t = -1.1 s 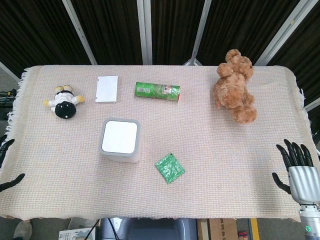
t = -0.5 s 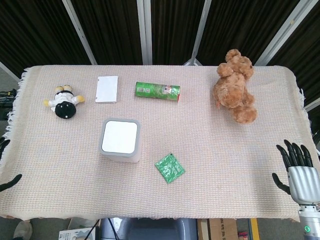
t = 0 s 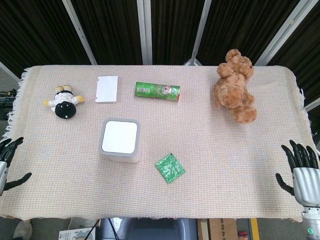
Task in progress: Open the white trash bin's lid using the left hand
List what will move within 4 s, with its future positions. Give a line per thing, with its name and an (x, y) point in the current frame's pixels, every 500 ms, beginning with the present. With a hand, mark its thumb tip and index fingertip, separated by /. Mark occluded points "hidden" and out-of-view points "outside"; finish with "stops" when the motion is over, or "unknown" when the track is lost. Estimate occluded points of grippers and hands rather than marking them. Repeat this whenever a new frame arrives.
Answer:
left robot hand: (31, 173)/(23, 138) (54, 149)/(63, 125) (82, 153)/(95, 131) (99, 165)/(115, 145) (101, 167)/(117, 151) (100, 164)/(115, 147) (98, 164)/(112, 144) (80, 165)/(88, 135) (45, 173)/(39, 137)
right robot hand: (277, 174)/(282, 145) (273, 175)/(278, 146) (273, 174)/(278, 145) (274, 173)/(279, 145) (274, 173)/(279, 145) (274, 173)/(279, 145) (274, 173)/(280, 145) (273, 174)/(278, 145) (271, 174)/(275, 145)

